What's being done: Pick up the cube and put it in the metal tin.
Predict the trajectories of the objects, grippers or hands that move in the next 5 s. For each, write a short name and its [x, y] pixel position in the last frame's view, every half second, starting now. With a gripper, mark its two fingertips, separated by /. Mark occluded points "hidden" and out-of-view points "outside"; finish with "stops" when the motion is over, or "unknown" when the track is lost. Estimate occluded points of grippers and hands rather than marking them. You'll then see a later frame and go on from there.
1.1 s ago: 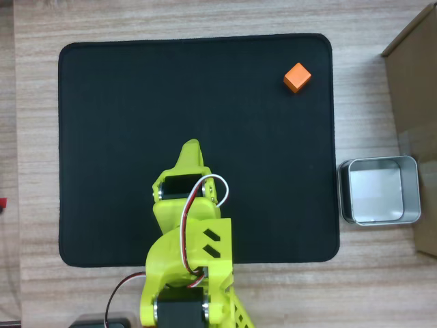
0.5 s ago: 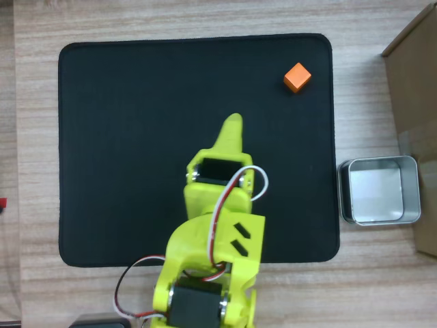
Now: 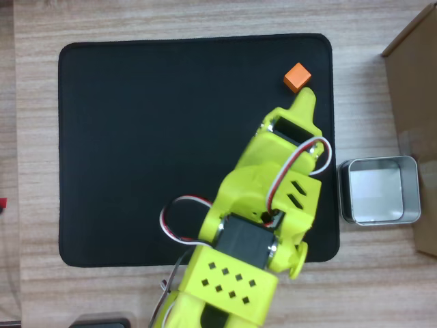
orange cube: [297, 77] [297, 77] hidden hidden hidden [334, 95] [374, 135] hidden [376, 185] stops
gripper: [291, 108]/[303, 92] [283, 88]/[305, 59] [283, 86]/[308, 55] [295, 89]/[303, 80] [296, 74]/[304, 65] [330, 95]/[339, 87] [383, 158]/[393, 150] [402, 189]/[418, 175] [383, 131]/[406, 109] [232, 74]/[237, 48] [194, 108]/[193, 105]

